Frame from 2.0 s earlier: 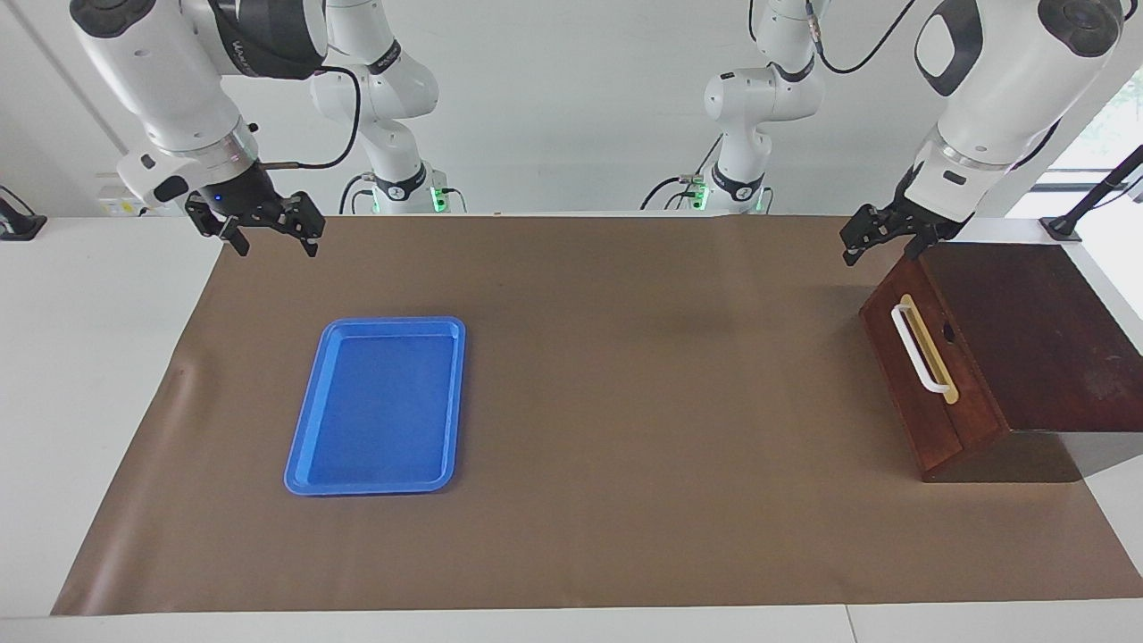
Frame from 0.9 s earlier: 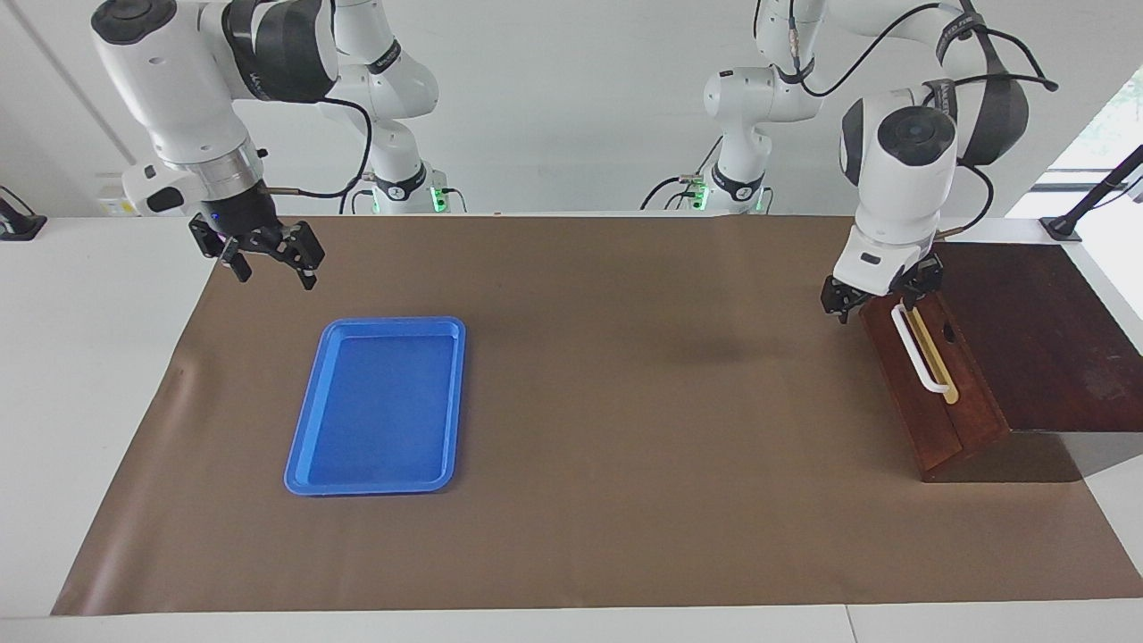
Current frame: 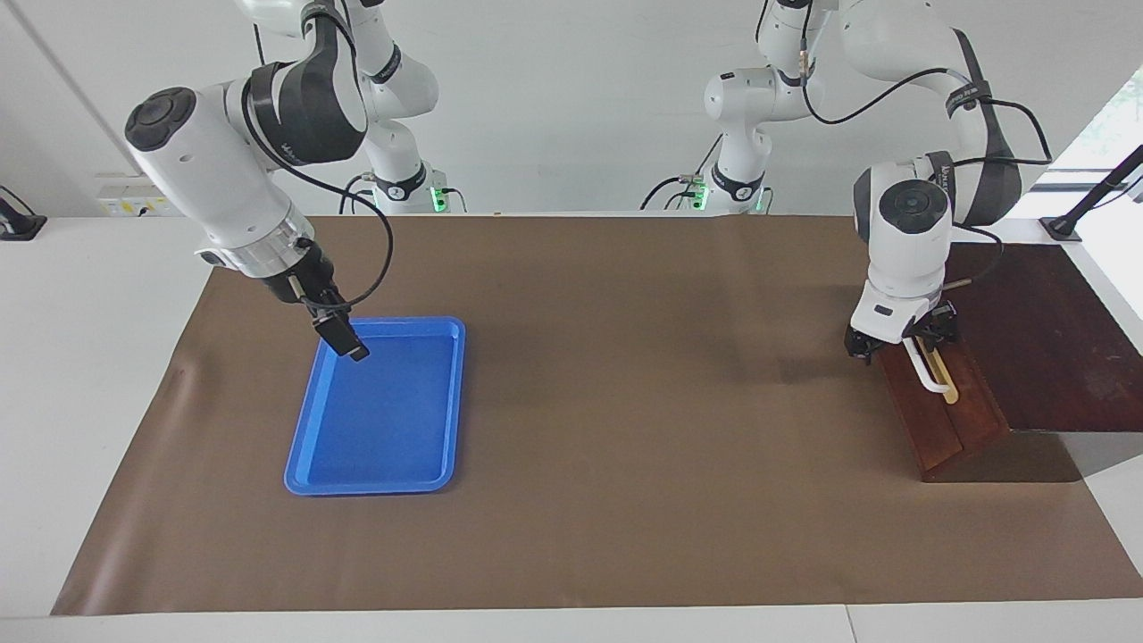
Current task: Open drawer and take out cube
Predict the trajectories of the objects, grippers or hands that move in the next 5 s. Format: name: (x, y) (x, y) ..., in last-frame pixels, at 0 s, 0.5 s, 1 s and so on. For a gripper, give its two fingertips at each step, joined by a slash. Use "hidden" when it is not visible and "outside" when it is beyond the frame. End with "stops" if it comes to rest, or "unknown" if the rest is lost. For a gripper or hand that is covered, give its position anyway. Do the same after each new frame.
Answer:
wooden drawer with white handle: (982, 355) (979, 355) (941, 357) (925, 357) stops
robot's left gripper: (870, 361)/(928, 349) (862, 374)/(918, 361) (805, 378)/(860, 364) (780, 378)/(832, 362) (808, 357)/(860, 334) (918, 357)/(935, 316) (943, 367)/(924, 319) (936, 364)/(910, 319) (943, 363)/(914, 319) (932, 367)/(903, 324) (919, 362)/(903, 337)
robot's right gripper: (346, 315)/(362, 355) (425, 313)/(427, 364) (467, 302)/(470, 353) stops

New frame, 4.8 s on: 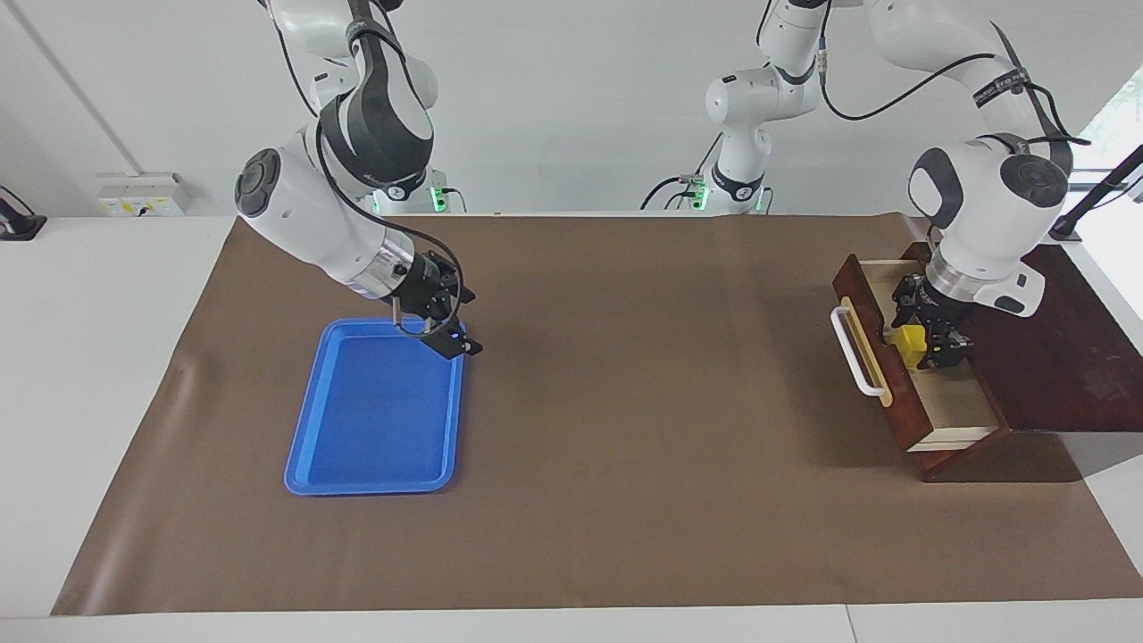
yellow cube: (913, 345) (913, 343) (916, 324) (904, 306) (851, 303) (818, 308) (801, 312) (774, 315) (739, 315) (675, 302) (615, 288)
robot's left gripper: (926, 366)/(901, 328) (918, 363)/(902, 337) (917, 345)/(902, 318) (919, 325)/(903, 298) (834, 320)/(821, 293) (822, 324)/(808, 297) (808, 329)/(795, 302) (781, 331)/(770, 304) (746, 333)/(738, 307) (669, 317)/(665, 292) (599, 297)/(594, 272)
robot's right gripper: (471, 302)/(477, 350) (471, 302)/(477, 350) (471, 302)/(477, 350) (471, 302)/(477, 350) (468, 303)/(474, 351) (457, 307)/(461, 355) (446, 307)/(450, 355) (441, 306)/(445, 354) (451, 303)/(455, 350) (486, 291)/(491, 339) (519, 297)/(525, 346)

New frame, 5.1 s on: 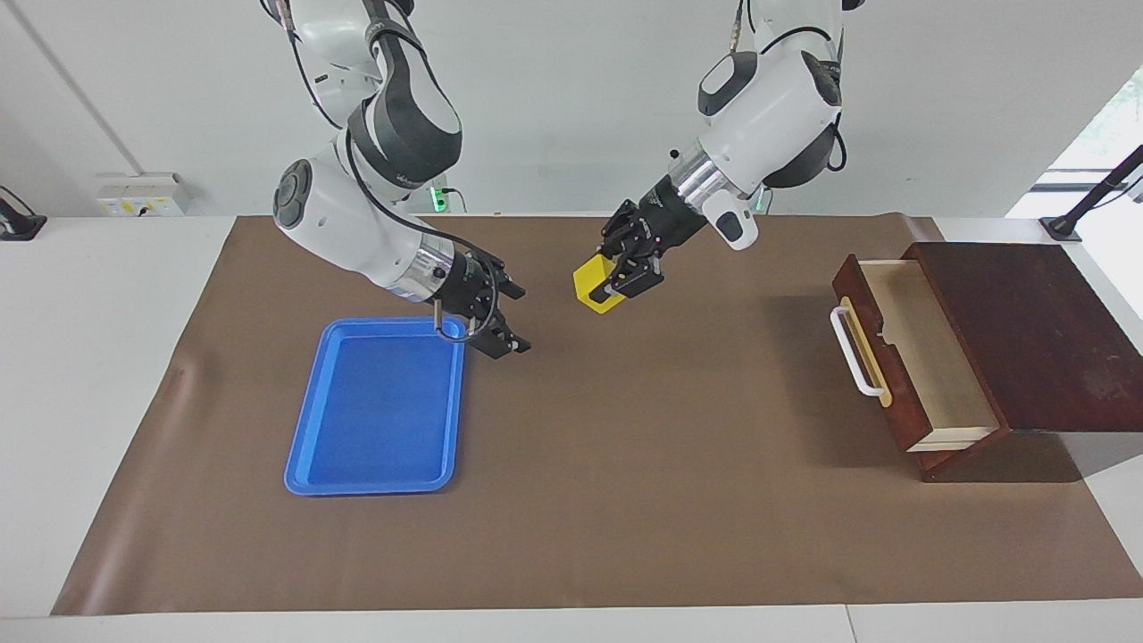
yellow cube: (600, 284) (586, 286) (573, 291) (571, 306) (564, 313) (564, 313) (564, 313) (564, 313) (563, 314) (558, 317) (503, 336)
robot's left gripper: (596, 297)/(591, 272) (586, 303)/(578, 277) (570, 305)/(563, 279) (571, 322)/(563, 295) (564, 328)/(557, 302) (564, 328)/(557, 302) (564, 328)/(557, 302) (564, 328)/(557, 302) (565, 329)/(557, 301) (579, 332)/(566, 287) (703, 345)/(684, 299)
robot's right gripper: (521, 298)/(526, 347) (526, 300)/(531, 348) (534, 301)/(539, 350) (544, 299)/(549, 348) (551, 296)/(557, 345) (551, 297)/(557, 344) (555, 311)/(558, 340) (555, 311)/(559, 340) (555, 311)/(558, 340) (553, 313)/(556, 342) (494, 330)/(495, 360)

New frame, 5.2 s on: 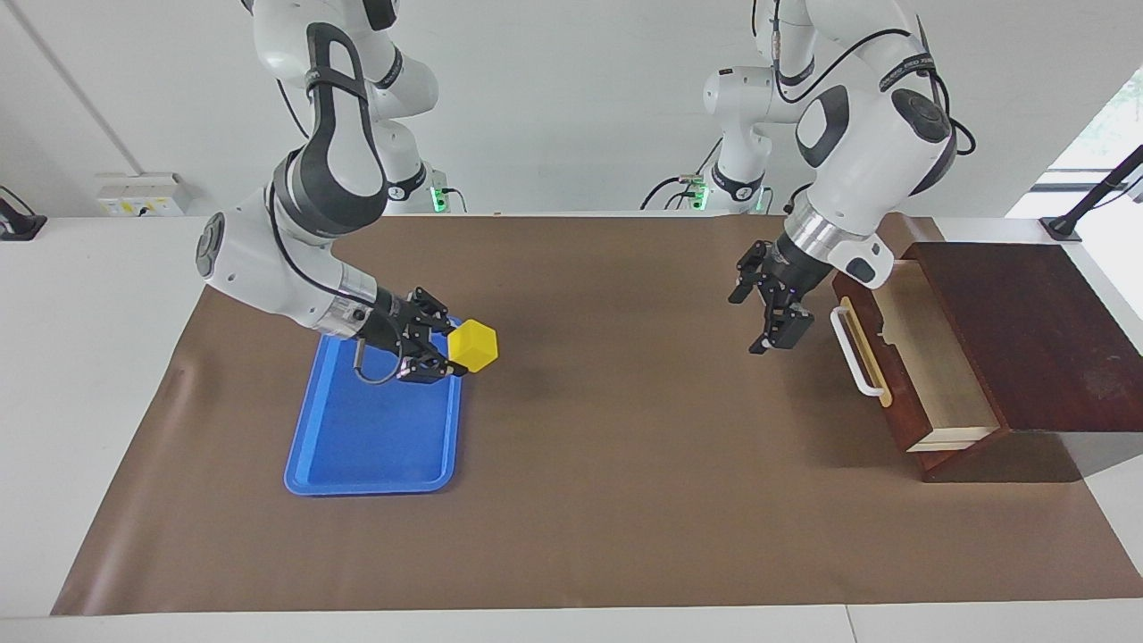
yellow cube: (471, 347) (407, 360) (370, 376) (370, 388) (389, 389) (391, 391) (371, 395) stops
wooden drawer with white handle: (925, 357) (925, 357) (925, 357) (930, 357) (957, 356) (981, 355) stops
robot's left gripper: (757, 350)/(736, 304) (868, 357)/(845, 311) (880, 349)/(855, 303) (882, 357)/(853, 313) (918, 355)/(887, 312) (948, 353)/(918, 310) (952, 352)/(922, 308) (939, 320)/(925, 274) (921, 297)/(936, 257) (890, 271)/(928, 246) (872, 251)/(923, 240)
robot's right gripper: (464, 342)/(464, 372) (394, 357)/(394, 384) (358, 373)/(359, 399) (358, 384)/(358, 411) (380, 382)/(380, 409) (381, 382)/(378, 410) (362, 386)/(356, 414) (365, 383)/(360, 410) (368, 371)/(360, 414) (338, 340)/(329, 387) (323, 268)/(325, 312)

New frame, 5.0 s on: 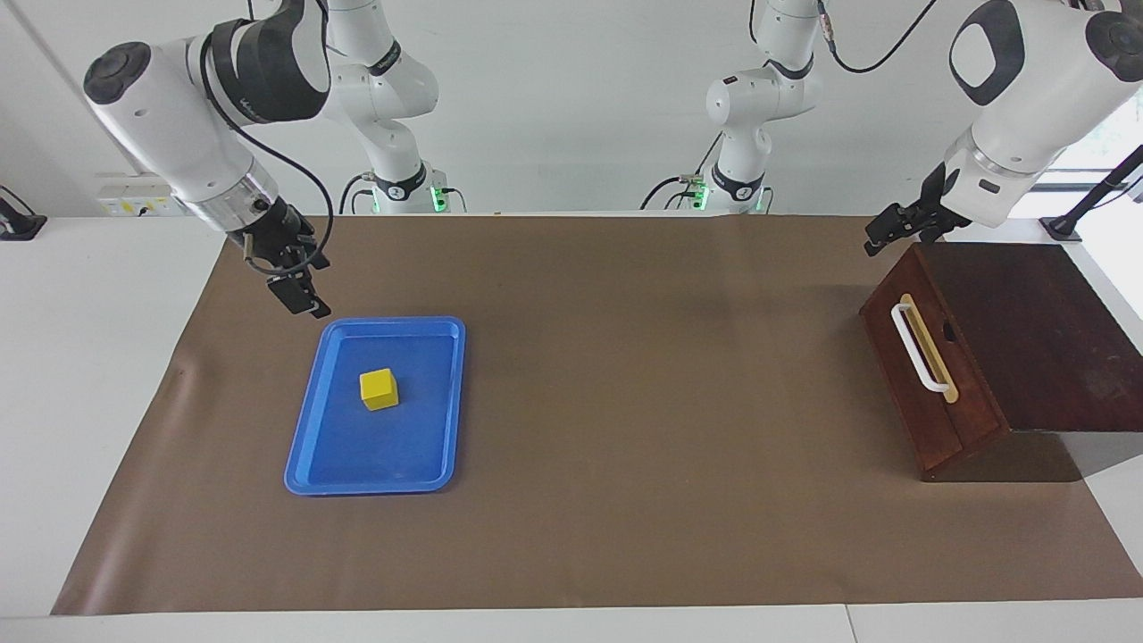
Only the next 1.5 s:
robot's left gripper: (872, 251)/(923, 240) (842, 238)/(898, 235) stops
robot's right gripper: (323, 268)/(325, 312) (257, 251)/(295, 275) (235, 255)/(294, 262) (233, 258)/(295, 258)

